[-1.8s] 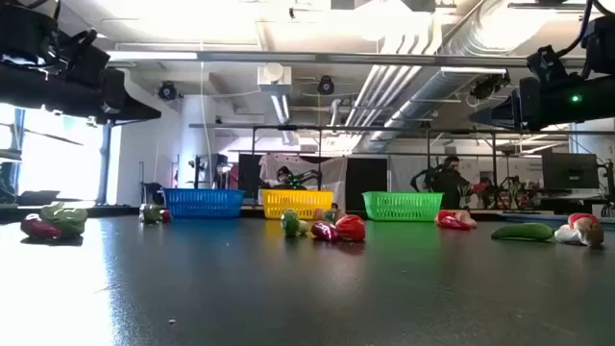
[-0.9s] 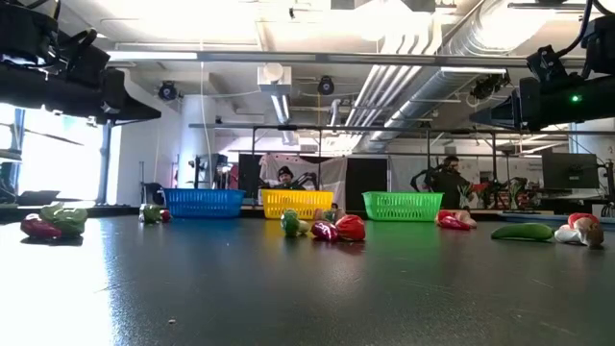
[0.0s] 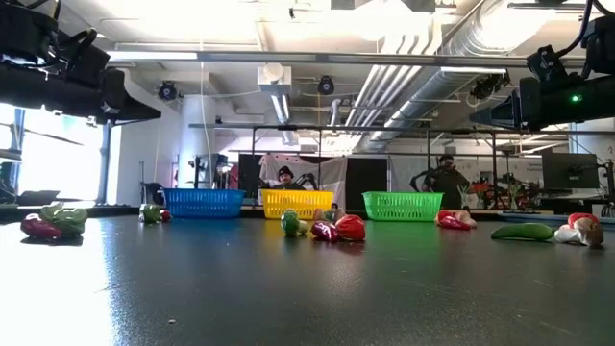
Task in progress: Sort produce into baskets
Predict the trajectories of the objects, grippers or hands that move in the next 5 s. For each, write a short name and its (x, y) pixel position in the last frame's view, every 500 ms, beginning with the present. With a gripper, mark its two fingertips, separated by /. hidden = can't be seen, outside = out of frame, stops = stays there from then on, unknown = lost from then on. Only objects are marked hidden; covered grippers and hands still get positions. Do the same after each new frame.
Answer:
left gripper: (161, 114)/(160, 116) (161, 114)/(160, 116) (161, 114)/(160, 116) (162, 112)/(160, 114) (172, 68)/(169, 72) (175, 52)/(168, 76) (182, 85)/(163, 111) (201, 118)/(170, 139) (259, 102)/(225, 126) (292, 138)/(279, 142) (286, 197)/(295, 195)

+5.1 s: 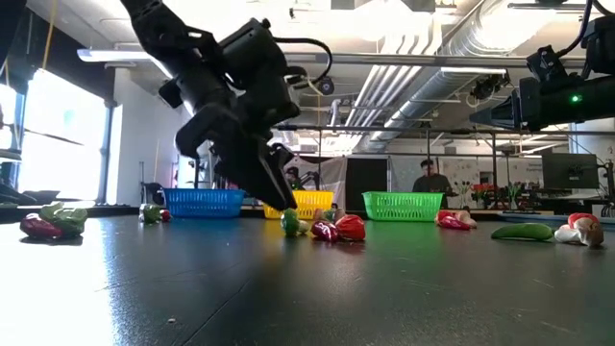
green broccoli with pale stem: (294, 224) (295, 224) (293, 219) (252, 157) (214, 160) (226, 176) (211, 192) hidden hidden hidden hidden
left gripper: (283, 210)/(296, 207) (280, 229)/(292, 217) (287, 224)/(293, 216) (258, 161)/(261, 159) (213, 166)/(221, 161) (223, 180)/(230, 176) (207, 196)/(215, 194) (203, 196)/(215, 194) (215, 182)/(224, 180) (231, 165)/(236, 163) (252, 145)/(254, 143)

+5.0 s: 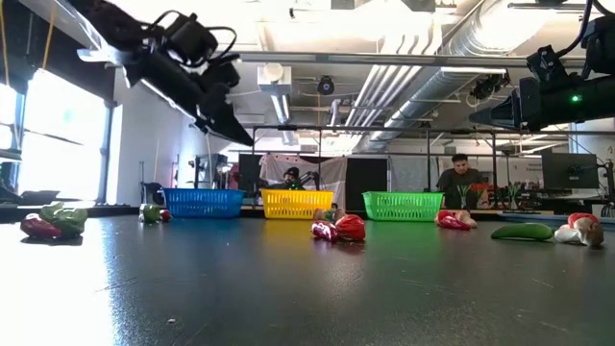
small green and white vegetable: (148, 211) (148, 211) (148, 211) (149, 210) (149, 208) (160, 193) (197, 177) (203, 193) hidden hidden hidden
left gripper: (252, 145)/(254, 143) (201, 164)/(204, 162) (151, 192)/(155, 192) (149, 199)/(153, 199) (147, 206)/(151, 205) (158, 194)/(161, 192) (195, 177)/(199, 175) (202, 193)/(206, 191) (197, 191)/(203, 190) (195, 176)/(200, 173) (184, 131)/(189, 128)

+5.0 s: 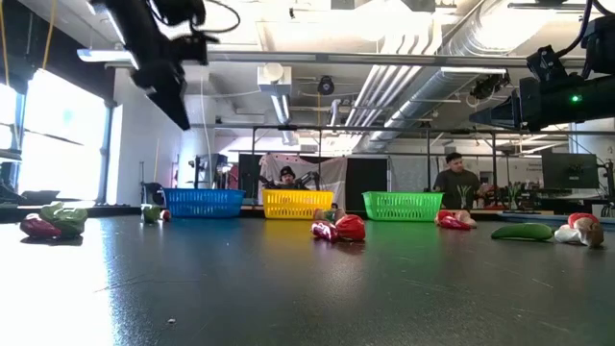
light green cabbage: (57, 216) (57, 216) (57, 216) (57, 216) (71, 217) (90, 217) (90, 217) (93, 217) (106, 217) (144, 198) (192, 170)
left gripper: (184, 131)/(189, 128) (116, 105)/(131, 102) (64, 132)/(87, 130) (49, 182)/(76, 178) (45, 208)/(74, 203) (52, 217)/(76, 210) (68, 218)/(98, 208) (77, 220)/(104, 216) (95, 222)/(108, 218) (138, 199)/(144, 196) (188, 170)/(193, 168)

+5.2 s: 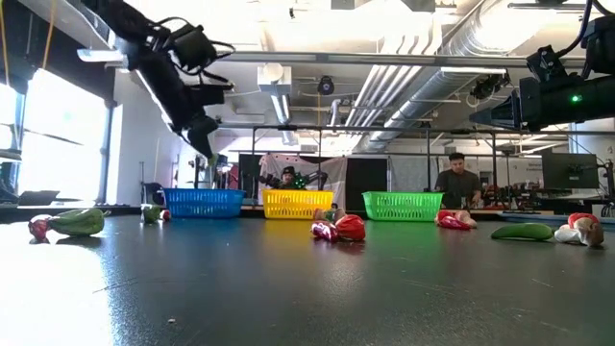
light green cabbage: (210, 159) (215, 183) hidden hidden hidden hidden hidden hidden hidden hidden hidden
small pale cauliflower: (338, 216) (338, 216) (338, 216) (338, 216) (338, 216) (338, 216) (338, 216) (338, 216) (338, 216) (327, 203) (307, 180)
left gripper: (209, 160)/(213, 157) (212, 181)/(217, 178) (216, 179)/(222, 176) (243, 139)/(246, 136) (247, 108)/(248, 107) (234, 88)/(234, 90) (234, 88)/(234, 90) (234, 91)/(234, 93) (234, 95)/(233, 96) (232, 92)/(231, 94) (230, 86)/(229, 87)
right gripper: (468, 117)/(470, 119) (468, 117)/(470, 119) (468, 117)/(470, 119) (469, 116)/(471, 118) (465, 106)/(467, 108) (458, 89)/(459, 93) (436, 121)/(435, 134) (388, 153)/(392, 163) (349, 200)/(357, 201) (326, 205)/(335, 204) (306, 183)/(312, 182)

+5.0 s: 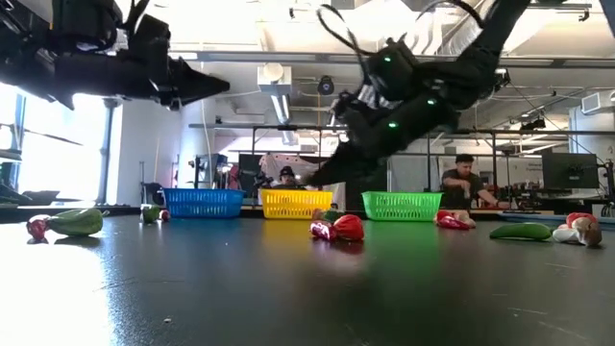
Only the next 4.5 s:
small pale cauliflower: (307, 180) (237, 155) (224, 160) (226, 169) (232, 179) hidden hidden hidden hidden hidden
left gripper: (230, 86)/(229, 87) (227, 70)/(226, 72) (212, 99)/(211, 101) (198, 120)/(197, 122) (197, 120)/(196, 122) (198, 119)/(197, 121) stops
right gripper: (306, 183)/(312, 182) (235, 158)/(244, 159) (221, 163)/(232, 163) (223, 172)/(235, 172) (227, 180)/(242, 181) (239, 171)/(254, 171) (251, 163)/(265, 162) (267, 164)/(281, 164) (289, 181)/(303, 182) (310, 198)/(325, 200)

